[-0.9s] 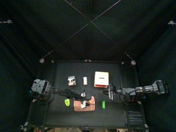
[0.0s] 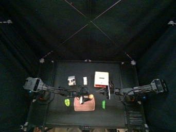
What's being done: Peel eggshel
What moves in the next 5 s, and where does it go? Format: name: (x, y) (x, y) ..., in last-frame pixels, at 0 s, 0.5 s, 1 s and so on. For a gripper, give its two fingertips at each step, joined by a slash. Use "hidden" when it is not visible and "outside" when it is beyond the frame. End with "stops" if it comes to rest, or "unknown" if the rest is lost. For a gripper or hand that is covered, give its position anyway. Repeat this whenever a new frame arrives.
brown egg: (91, 96) (88, 96) (87, 95) stops
left gripper: (91, 99)/(91, 95) (88, 98)/(88, 95) (87, 98)/(87, 94) stops
right gripper: (99, 93)/(98, 90) (94, 94)/(94, 92) (91, 96)/(91, 94) (88, 97)/(90, 95) (86, 97)/(89, 95) (86, 97)/(89, 95) (86, 97)/(89, 95) (86, 96)/(89, 95) stops

